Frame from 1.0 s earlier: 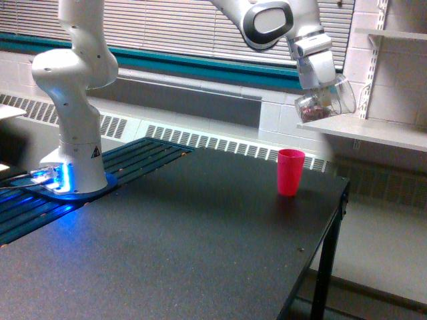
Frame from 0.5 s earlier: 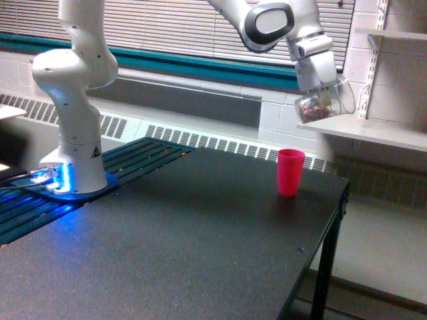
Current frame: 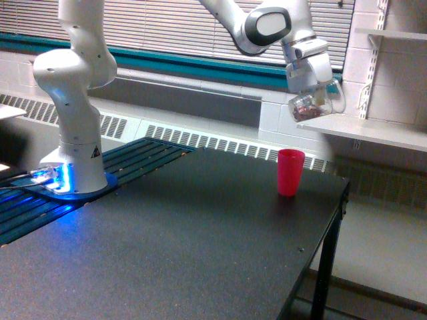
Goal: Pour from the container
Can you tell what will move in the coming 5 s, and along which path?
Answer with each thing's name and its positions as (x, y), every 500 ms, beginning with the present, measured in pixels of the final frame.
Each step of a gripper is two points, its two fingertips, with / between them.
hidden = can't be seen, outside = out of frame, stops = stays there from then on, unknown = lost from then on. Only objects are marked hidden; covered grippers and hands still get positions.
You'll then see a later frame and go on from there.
clear plastic cup: (317, 103) (301, 110) (289, 121) (279, 127) (270, 135) (269, 135) (268, 135) (270, 134) (272, 134) stops
red and white beans: (308, 114) (292, 120) (279, 129) (269, 136) (261, 141) (260, 141) (258, 141) (267, 142) (275, 144) (283, 148) hidden
gripper: (316, 105)/(315, 105) (299, 113)/(298, 113) (287, 123)/(286, 123) (278, 130)/(277, 129) (269, 136)/(268, 136) (267, 137)/(266, 137) (266, 136)/(264, 136) (269, 135)/(268, 135) stops

